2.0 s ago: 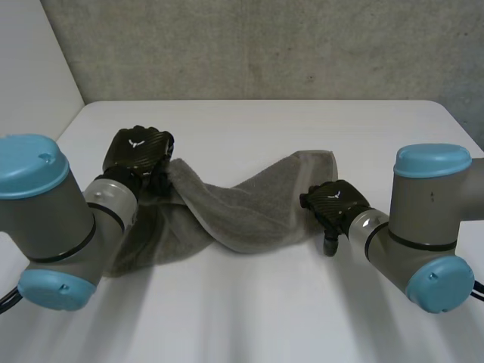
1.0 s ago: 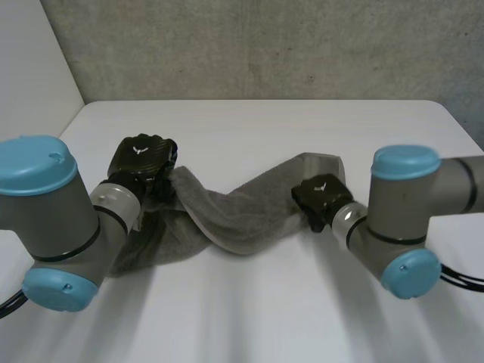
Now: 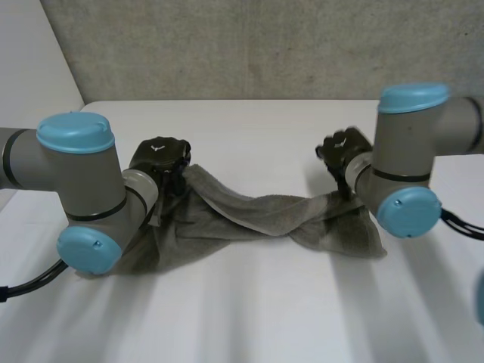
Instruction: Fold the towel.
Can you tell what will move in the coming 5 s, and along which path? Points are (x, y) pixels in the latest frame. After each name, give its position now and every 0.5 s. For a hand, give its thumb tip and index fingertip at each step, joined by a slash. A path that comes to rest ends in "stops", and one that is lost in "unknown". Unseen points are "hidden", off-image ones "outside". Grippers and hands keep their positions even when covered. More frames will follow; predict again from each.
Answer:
gray towel: (221, 224) (221, 210) (221, 197) (221, 184) (224, 185) (226, 187) stops
left robot hand: (181, 191)/(186, 166) (179, 173)/(185, 150) (177, 156)/(185, 134) (175, 139)/(184, 117) (168, 171)/(177, 149) (161, 203)/(170, 181) (156, 228)/(164, 207) (155, 227)/(162, 204) (150, 224)/(155, 201) (149, 229)/(155, 205) (150, 230)/(155, 207)
right robot hand: (345, 196)/(319, 154) (333, 177)/(312, 142) (322, 159)/(304, 130) (310, 140)/(296, 119) (311, 179)/(295, 150) (312, 218)/(294, 181) (310, 247)/(290, 205) (292, 237)/(276, 204) (316, 220)/(304, 191) (328, 225)/(312, 194) (309, 233)/(292, 194)

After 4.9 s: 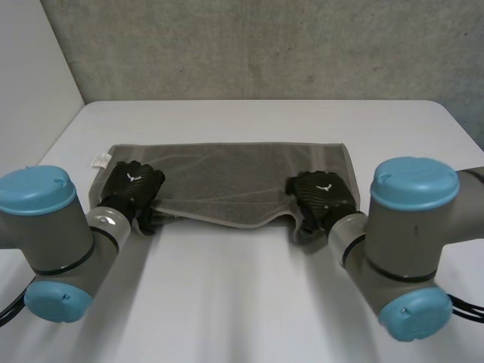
gray towel: (228, 185) (228, 186) (228, 188) (229, 141) (230, 95) (231, 49) (246, 122) (255, 165) (254, 163) (253, 162) (255, 171)
left robot hand: (150, 230)/(155, 206) (149, 231)/(155, 208) (147, 231)/(154, 209) (128, 159)/(134, 141) (109, 87)/(114, 72) (90, 15)/(95, 3) (123, 136)/(129, 121) (137, 206)/(146, 189) (126, 200)/(136, 182) (114, 194)/(126, 175) (112, 191)/(126, 170)
right robot hand: (308, 234)/(291, 193) (313, 230)/(298, 196) (318, 226)/(304, 200) (337, 158)/(324, 136) (356, 90)/(345, 73) (375, 23)/(365, 10) (359, 138)/(349, 122) (354, 207)/(343, 189) (367, 207)/(354, 187) (379, 207)/(364, 184) (390, 205)/(373, 183)

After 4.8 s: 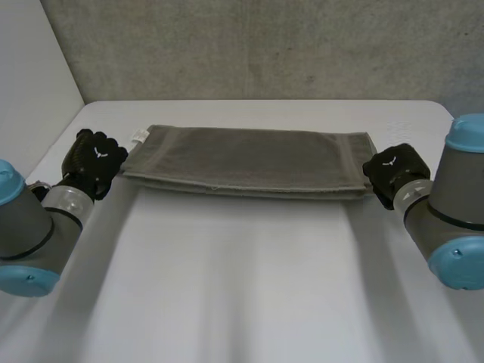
gray towel: (252, 161) (259, 187) (265, 204) (265, 191) (265, 194) (265, 194) (284, 194) (293, 197) (278, 201) (274, 202) (273, 202)
left robot hand: (107, 191)/(119, 171) (120, 191)/(136, 169) (134, 188)/(151, 165) (147, 169)/(159, 150) (150, 163)/(165, 118) (144, 198)/(163, 126) (145, 218)/(167, 146) (143, 212)/(163, 139) (144, 210)/(164, 136) (192, 205)/(230, 137) (208, 206)/(235, 141)
right robot hand: (387, 206)/(371, 183) (394, 204)/(376, 183) (396, 197)/(377, 178) (377, 175)/(364, 154) (381, 170)/(364, 123) (392, 213)/(369, 157) (429, 215)/(412, 183) (358, 178)/(338, 151) (261, 199)/(233, 153) (332, 223)/(308, 166) (351, 227)/(329, 179)

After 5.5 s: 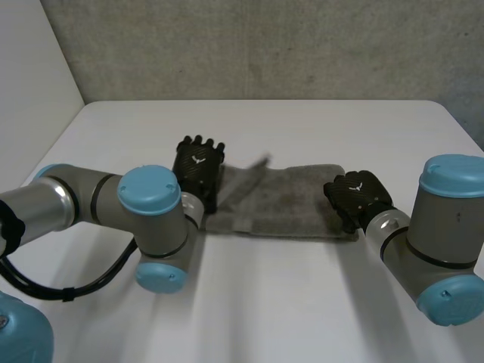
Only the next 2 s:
gray towel: (272, 202) (272, 202) (272, 202) (288, 205) (261, 205)
left robot hand: (212, 209)/(222, 144) (203, 218)/(217, 149) (197, 206)/(204, 133) (194, 197)/(200, 121) (168, 172)/(170, 91)
right robot hand: (349, 230)/(328, 194) (361, 234)/(343, 203) (343, 240)/(324, 203) (367, 219)/(351, 188) (245, 236)/(224, 204)

